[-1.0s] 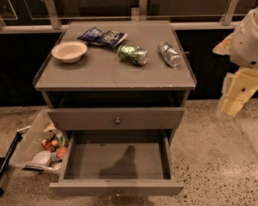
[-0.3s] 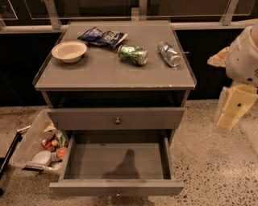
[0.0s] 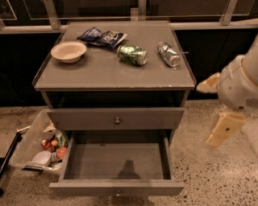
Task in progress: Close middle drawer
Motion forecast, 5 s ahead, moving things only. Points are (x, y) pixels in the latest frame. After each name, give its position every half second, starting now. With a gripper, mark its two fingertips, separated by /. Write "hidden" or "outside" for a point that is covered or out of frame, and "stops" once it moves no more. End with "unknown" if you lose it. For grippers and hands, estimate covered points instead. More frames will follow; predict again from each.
robot gripper: (197, 89)/(210, 145) (186, 128)/(192, 156) (183, 147)/(183, 155) (180, 150)/(181, 159) (169, 161)/(169, 168) (159, 168)/(159, 173) (158, 165)/(158, 169) (157, 167)/(158, 171) (154, 171)/(154, 175) (151, 179)/(151, 183) (148, 187)/(148, 191)

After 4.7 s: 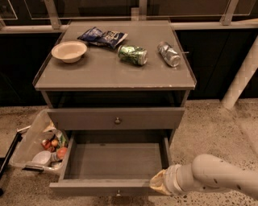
gray drawer with metal knob: (117, 164) (117, 164) (117, 164) (117, 164) (117, 164) (117, 164) (118, 158) (118, 151) (118, 149) (118, 145) (119, 140)
robot gripper: (150, 182)/(150, 186) (147, 190)/(147, 194) (146, 193)/(146, 197) (145, 193)/(145, 197) (145, 193)/(145, 197) (146, 191)/(145, 201) (148, 183)/(148, 204) (145, 175)/(145, 200) (137, 168)/(137, 180) (135, 159)/(135, 163) (137, 153)/(136, 157)

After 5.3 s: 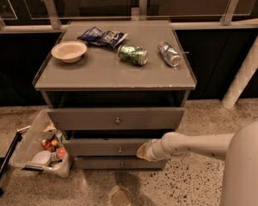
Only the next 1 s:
robot gripper: (137, 152)/(137, 155) (137, 150)/(137, 158) (138, 144)/(137, 166)

